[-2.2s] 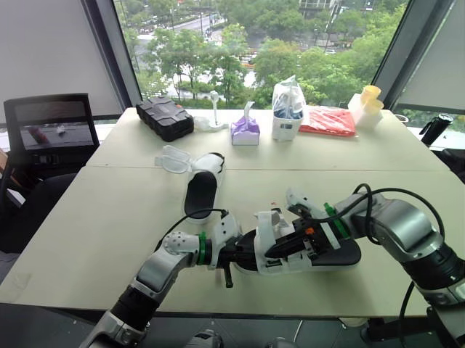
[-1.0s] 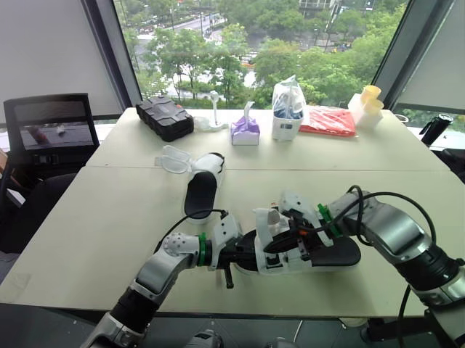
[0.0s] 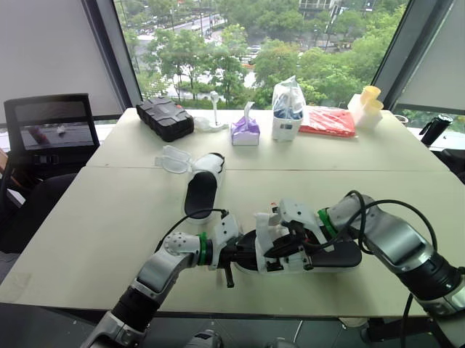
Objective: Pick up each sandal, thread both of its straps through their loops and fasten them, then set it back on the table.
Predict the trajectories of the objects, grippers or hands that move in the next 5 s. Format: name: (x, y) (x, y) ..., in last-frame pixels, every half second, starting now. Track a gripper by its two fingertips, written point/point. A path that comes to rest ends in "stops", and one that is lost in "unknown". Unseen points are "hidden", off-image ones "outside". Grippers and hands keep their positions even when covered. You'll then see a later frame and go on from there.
right gripper: (264, 255)/(265, 252) (264, 260)/(266, 257) (265, 265)/(266, 262) (266, 270)/(267, 267) (267, 281)/(275, 250) (262, 258)/(272, 229) (261, 253)/(266, 243) (269, 259)/(271, 251) (281, 271)/(284, 254) (294, 284)/(297, 258) (283, 293)/(286, 268)

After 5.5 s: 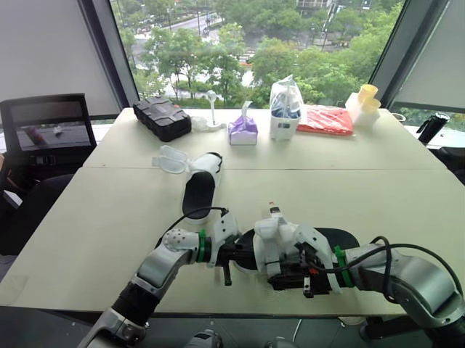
white sandal with black footbed: (295, 249) (295, 251) (296, 254) (295, 250) (294, 249) (294, 248) (295, 247) (293, 246) (287, 240) stops
right gripper: (267, 281)/(270, 279) (277, 321)/(278, 318) (274, 311)/(276, 308) (260, 250)/(262, 245) (256, 244)/(260, 227) (255, 224)/(262, 212) (253, 220)/(254, 216) (249, 210)/(251, 208) (250, 205)/(252, 203) (249, 211)/(251, 209) (249, 215)/(250, 208)

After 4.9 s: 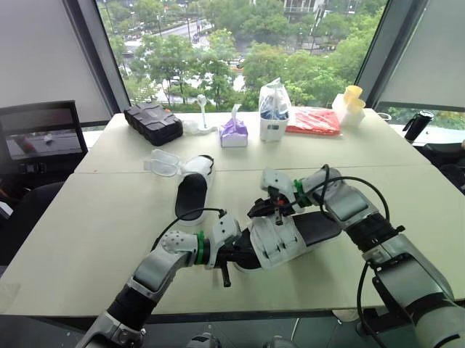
white sandal with black footbed: (286, 239) (288, 241) (288, 241) (283, 239) (282, 239) (287, 238) (300, 219) (314, 199) (324, 184) (324, 184) (328, 185)
white sandal with black footbed: (192, 186) (192, 186) (192, 186) (191, 186) (188, 186) (186, 186) (184, 187) (183, 187) (182, 187) (183, 187) (190, 186)
left gripper: (263, 252)/(263, 256) (264, 254)/(264, 259) (266, 253)/(266, 258) (259, 246)/(259, 250) (233, 226)/(233, 229) (213, 215)/(213, 217) (211, 210)/(211, 212) (209, 205)/(209, 207) (201, 192)/(204, 197) (180, 158)/(190, 175) (185, 157)/(192, 176)
right gripper: (247, 215)/(248, 212) (255, 215)/(256, 192) (294, 217)/(292, 193) (300, 227)/(295, 206) (271, 234)/(266, 220) (270, 237)/(266, 232) (286, 213)/(283, 208) (301, 190)/(301, 183) (314, 174)/(315, 165) (308, 192)/(315, 174) (286, 210)/(304, 184)

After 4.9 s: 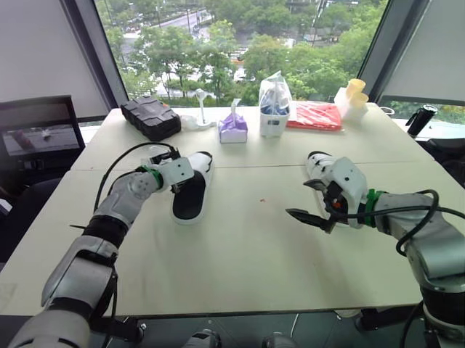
white sandal with black footbed: (190, 186) (190, 186) (205, 203) (221, 221) (236, 239) (235, 239) (234, 240) stops
left gripper: (183, 159)/(190, 178) (193, 146)/(198, 172) (216, 172)/(217, 191) (239, 197)/(237, 210) (262, 223)/(256, 229) (238, 214)/(231, 232) (214, 204)/(207, 234) (217, 202)/(207, 201) (227, 203)/(222, 203) (230, 194)/(227, 197) (232, 183)/(229, 187)
right gripper: (285, 210)/(303, 183) (289, 211)/(310, 186) (297, 210)/(318, 185) (305, 208)/(325, 183) (312, 207)/(333, 181) (301, 213)/(319, 188) (290, 219)/(304, 194) (282, 233)/(285, 226) (266, 247)/(267, 244) (262, 249)/(262, 246) (260, 248)/(260, 245)

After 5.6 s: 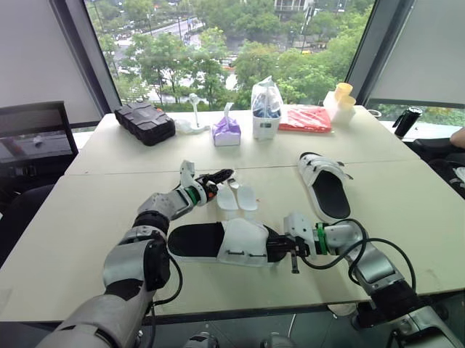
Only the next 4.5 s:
left gripper: (234, 170)/(232, 175) (236, 159)/(234, 162) (246, 201)/(245, 204) (243, 246)/(241, 239) (228, 270)/(224, 245) (214, 294)/(206, 252) (232, 305)/(227, 274) (249, 299)/(240, 279) (246, 286)/(244, 289) (241, 227)/(239, 230)

